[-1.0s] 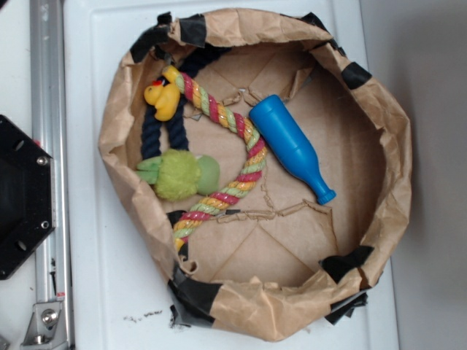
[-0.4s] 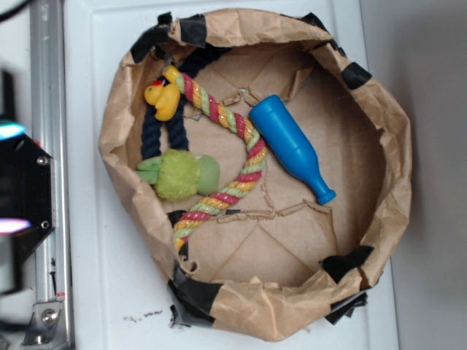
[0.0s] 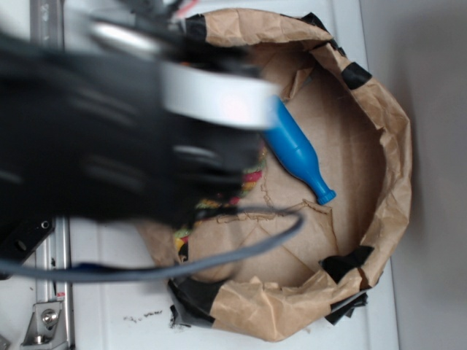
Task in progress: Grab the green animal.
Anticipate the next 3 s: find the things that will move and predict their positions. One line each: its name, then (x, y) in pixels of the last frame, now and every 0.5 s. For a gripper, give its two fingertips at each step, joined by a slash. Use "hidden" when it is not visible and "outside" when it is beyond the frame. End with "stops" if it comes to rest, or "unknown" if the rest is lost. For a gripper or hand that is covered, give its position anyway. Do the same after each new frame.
robot's right gripper: (167, 46)/(185, 146) (173, 43)/(197, 137) (211, 66)/(225, 145) (187, 99)/(191, 171) (186, 144)/(185, 191) (193, 157)/(193, 195) (229, 135)/(234, 178)

